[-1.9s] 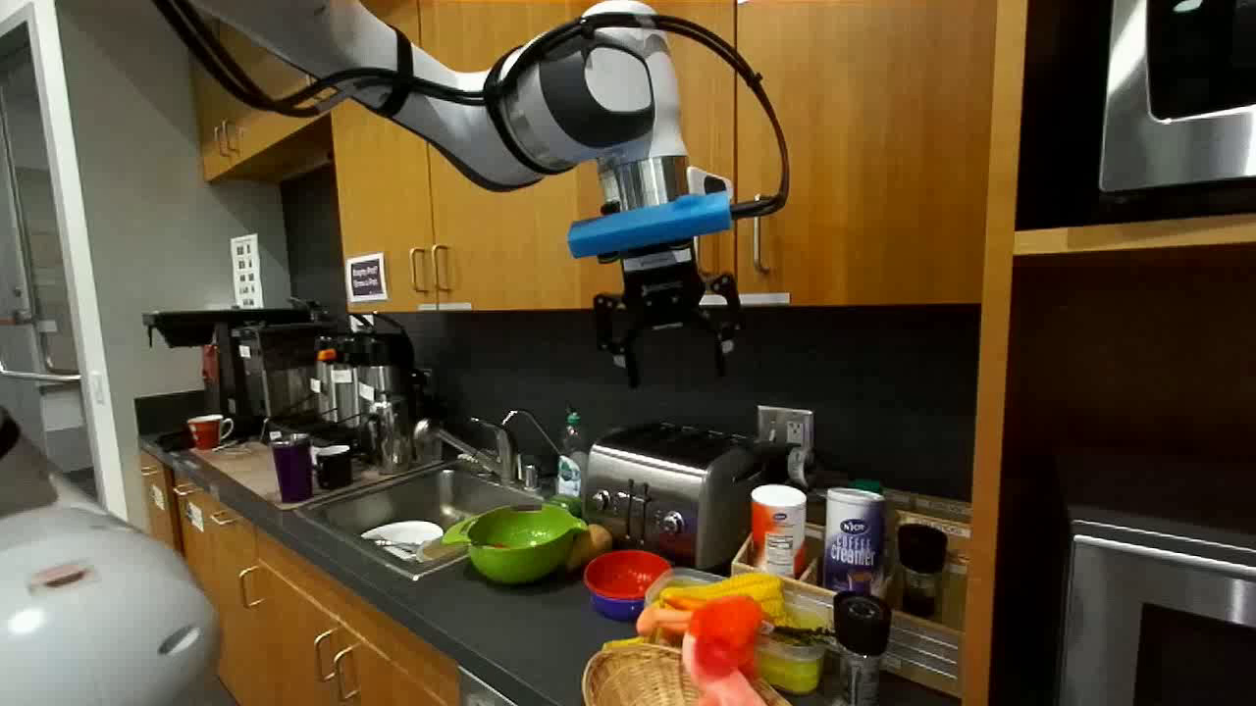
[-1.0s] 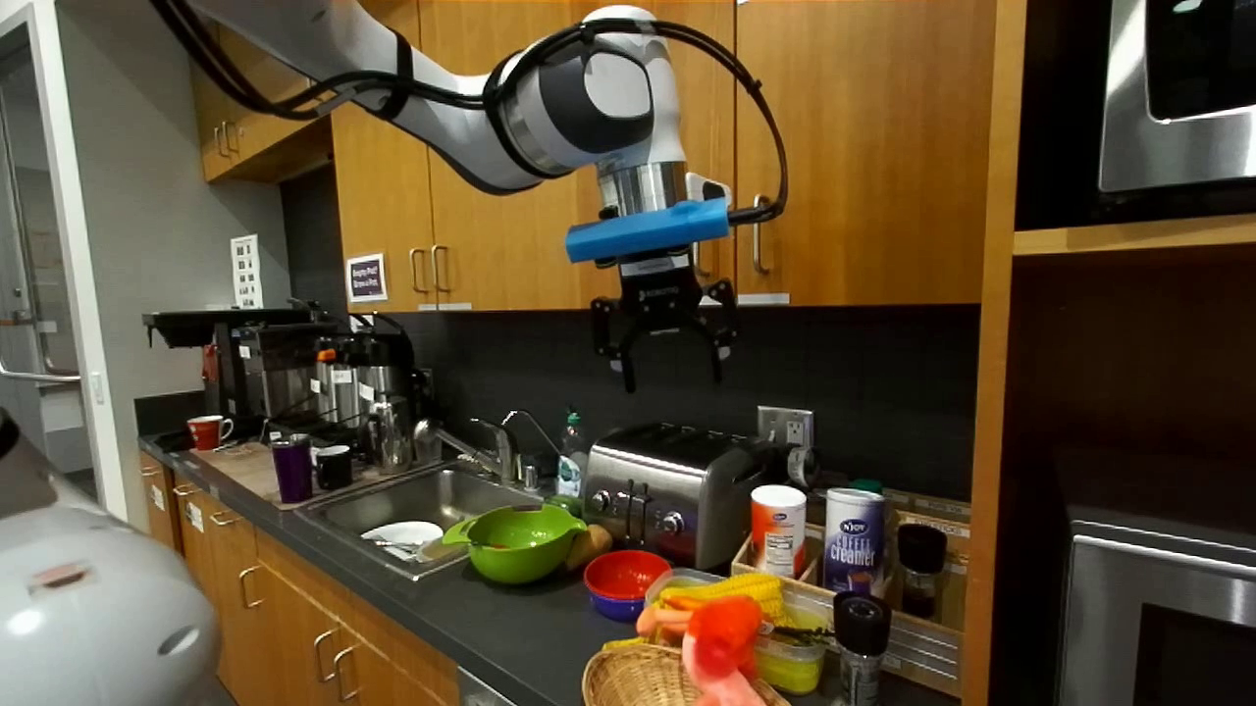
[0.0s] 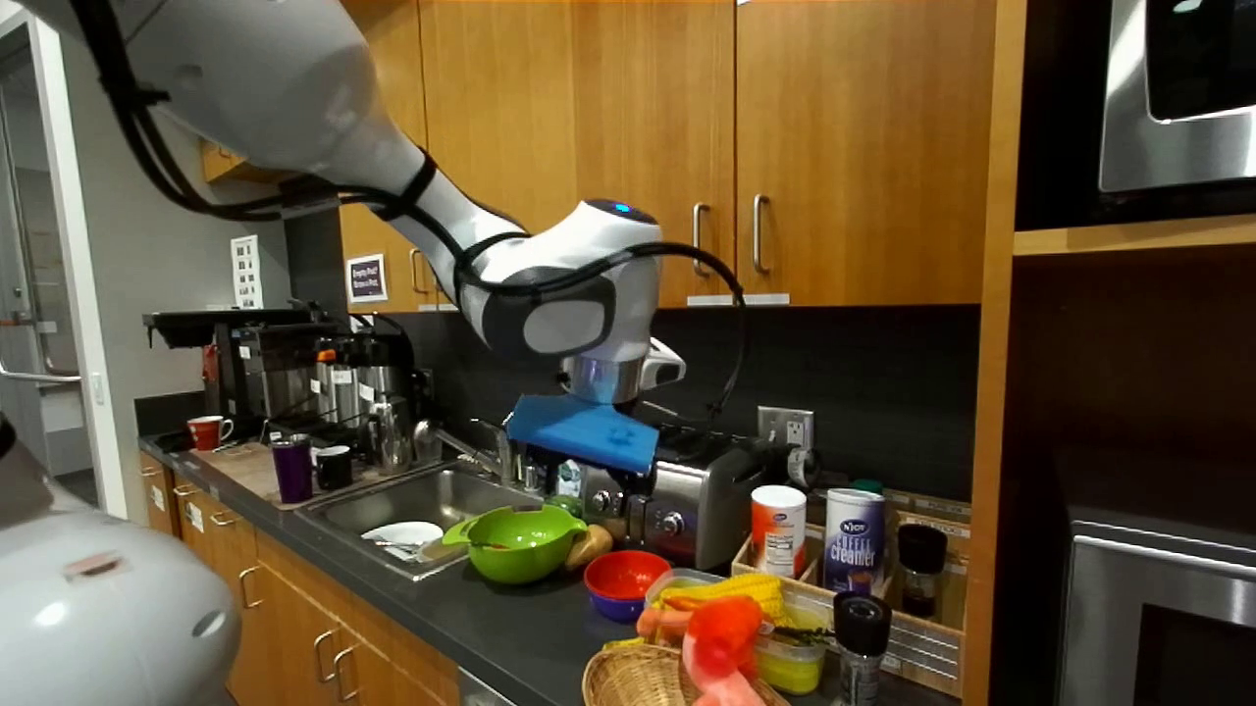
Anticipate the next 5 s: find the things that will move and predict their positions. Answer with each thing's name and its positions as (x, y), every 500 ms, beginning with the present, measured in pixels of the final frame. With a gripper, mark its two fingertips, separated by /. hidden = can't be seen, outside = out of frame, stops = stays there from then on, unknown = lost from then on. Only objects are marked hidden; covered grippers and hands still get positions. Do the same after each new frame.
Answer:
gripper: (622, 511)/(555, 492) (579, 529)/(519, 501) (580, 533)/(521, 505) (573, 538)/(515, 508) (542, 553)/(489, 520) (514, 548)/(463, 519) (497, 544)/(450, 513) (489, 545)/(446, 507) (463, 548)/(429, 504) (459, 558)/(431, 510) (466, 567)/(442, 517)

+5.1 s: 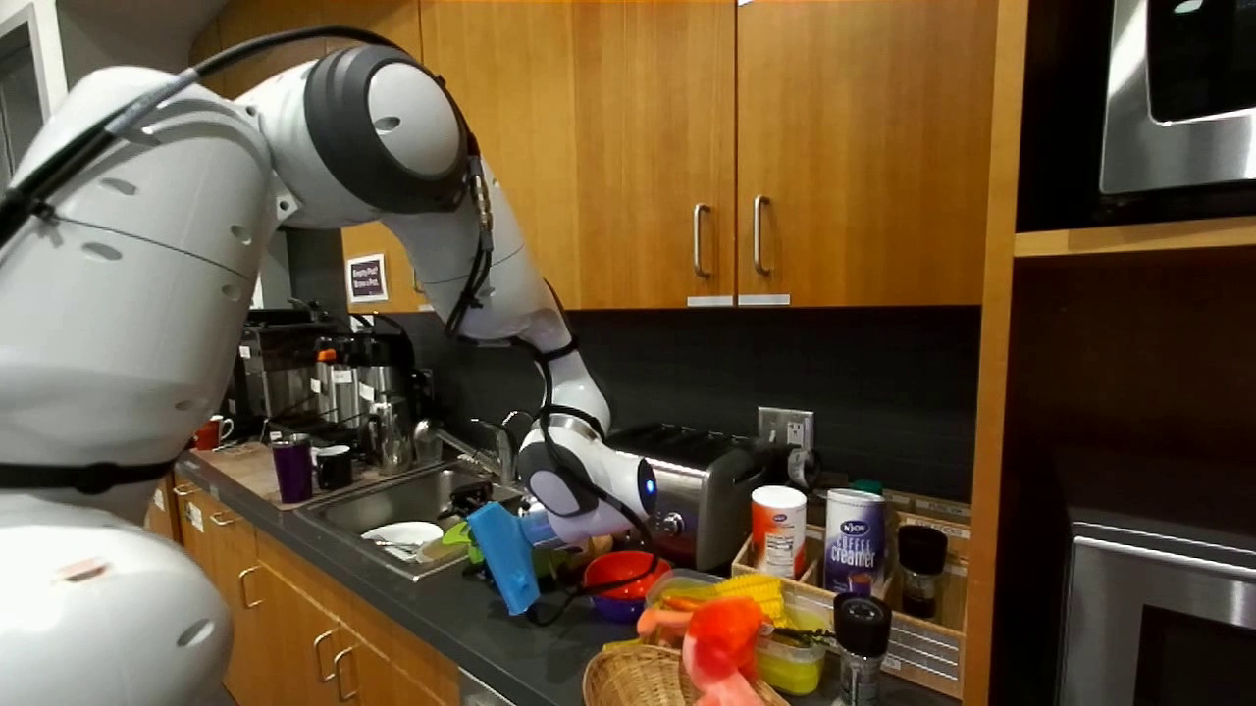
gripper: (467, 569)/(443, 519) (469, 563)/(449, 514) (471, 563)/(451, 514) (470, 563)/(452, 514) (470, 558)/(453, 510) (470, 558)/(453, 510) (460, 547)/(452, 523) (456, 535)/(455, 535) (456, 533)/(456, 533) (451, 528)/(447, 518) (455, 523)/(441, 488)

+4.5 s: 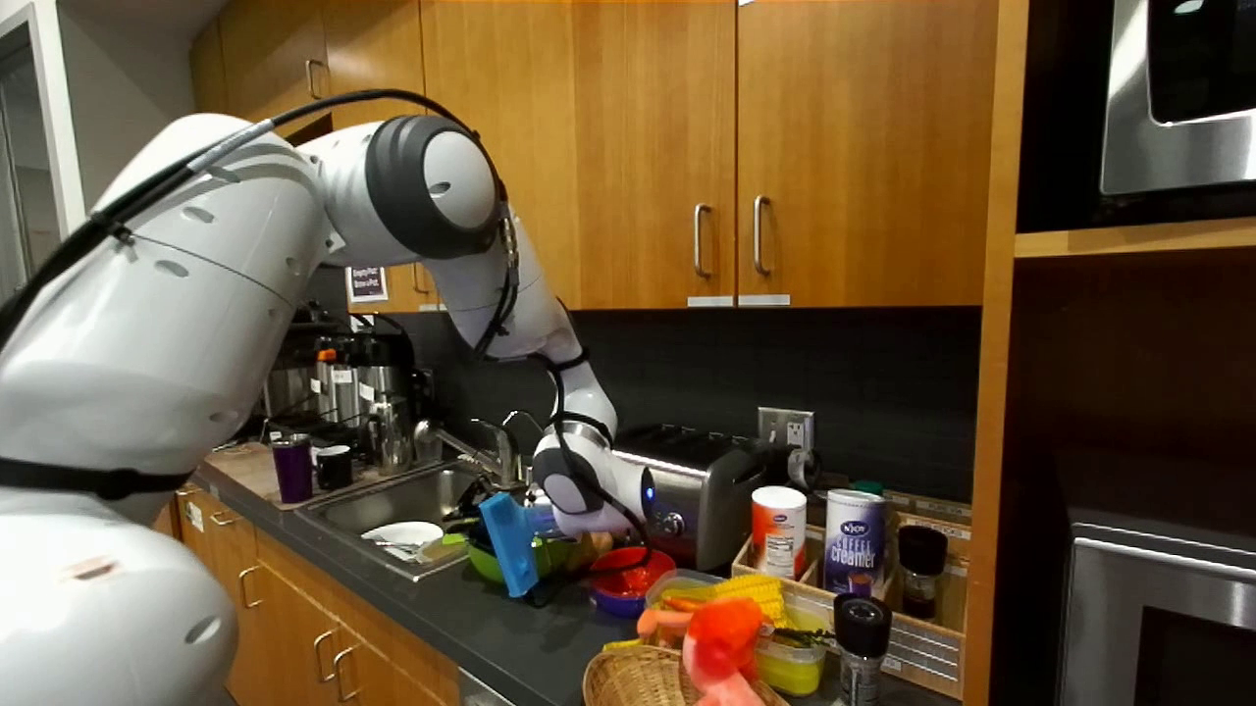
gripper: (451, 528)/(448, 520) (454, 523)/(441, 489) (464, 535)/(441, 488) (460, 540)/(434, 495) (471, 533)/(444, 489) (476, 526)/(447, 483) (477, 533)/(447, 491) (487, 541)/(452, 502) (497, 547)/(457, 515) (503, 545)/(459, 518) (512, 550)/(465, 530)

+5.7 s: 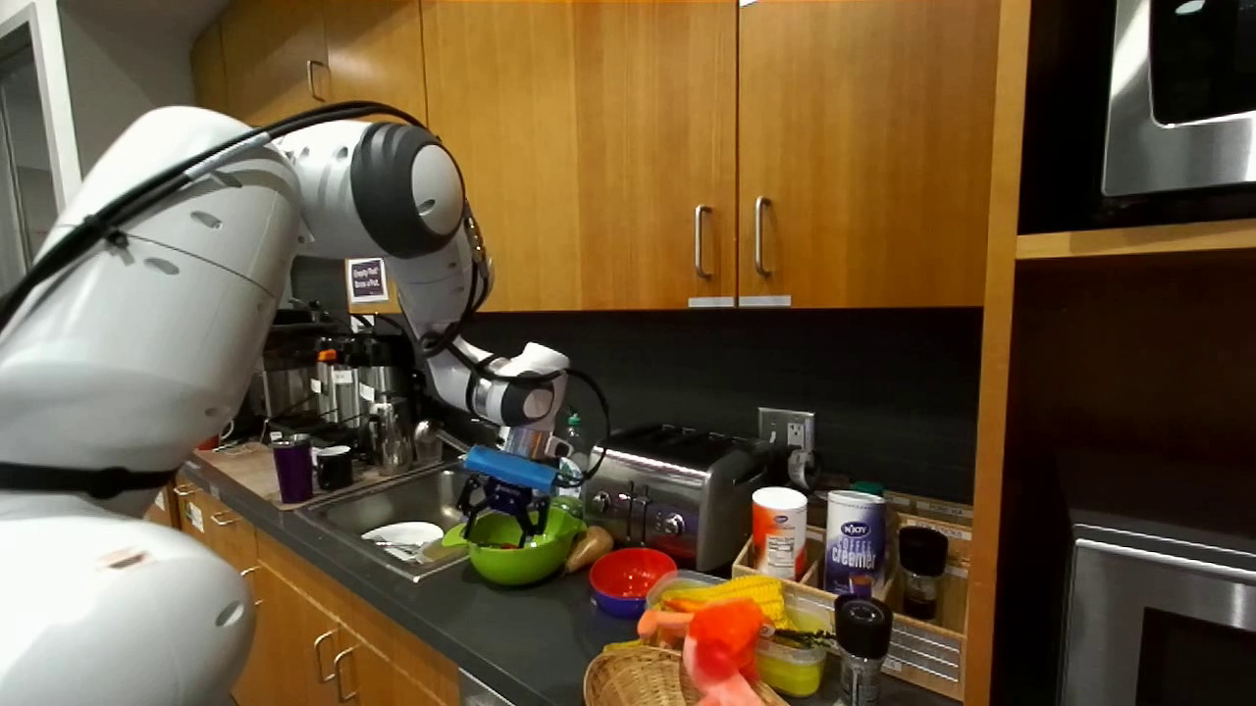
gripper: (519, 551)/(471, 537) (523, 548)/(476, 535) (525, 547)/(478, 536) (522, 548)/(476, 537) (523, 549)/(478, 538) (527, 550)/(481, 540) (526, 554)/(481, 543) (522, 555)/(484, 546) (507, 556)/(496, 554) stops

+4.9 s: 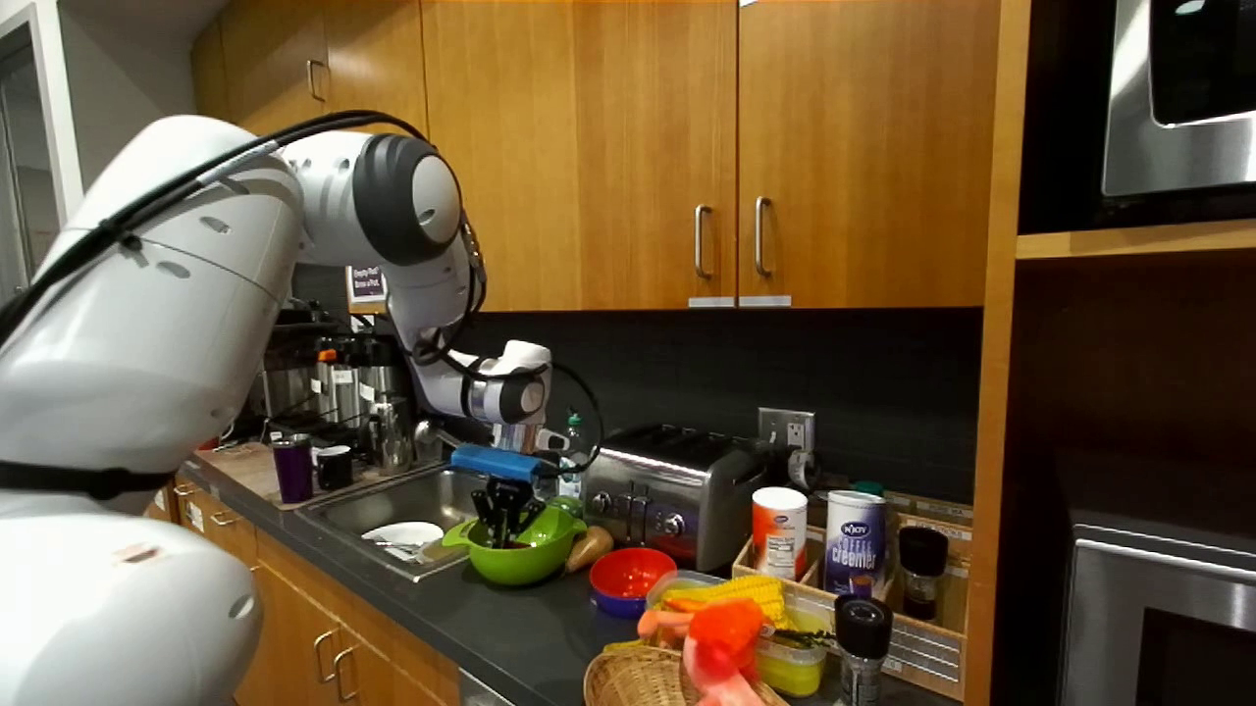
red measuring cup: (510, 551) (515, 542) (520, 524) (527, 505) (540, 506) (556, 514) (576, 525) (603, 537) (611, 538) (617, 539) (624, 539)
gripper: (508, 551)/(499, 549) (511, 540)/(503, 538) (515, 525)/(507, 523) (521, 505)/(513, 503) (530, 507)/(521, 505) (544, 515)/(536, 512) (563, 532)/(554, 529) (590, 545)/(581, 541) (603, 551)/(593, 549) (612, 554)/(602, 555) (616, 544)/(606, 547)

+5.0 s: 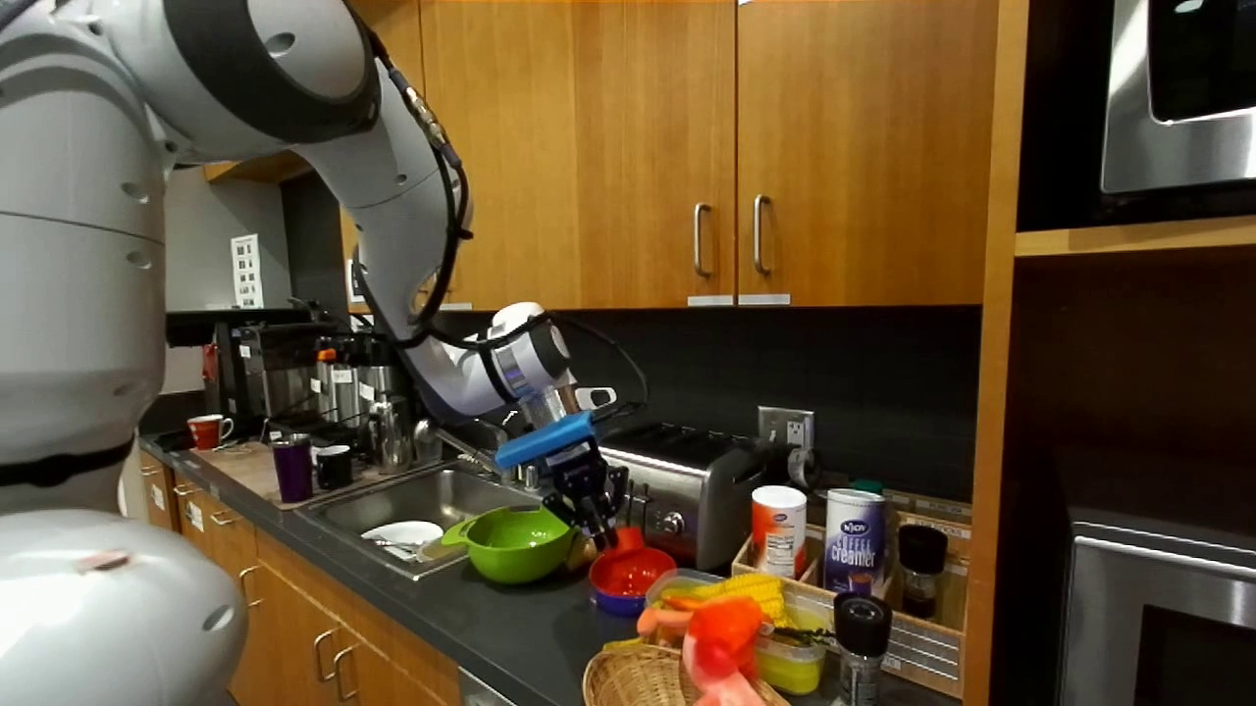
gripper: (616, 544)/(606, 547) (620, 541)/(611, 546) (620, 538)/(611, 544) (628, 534)/(620, 541) (635, 523)/(627, 531) (621, 516)/(614, 525) (621, 527)/(614, 536) (627, 527)/(621, 536) (627, 528)/(621, 537) (627, 521)/(621, 530) (626, 514)/(621, 522)

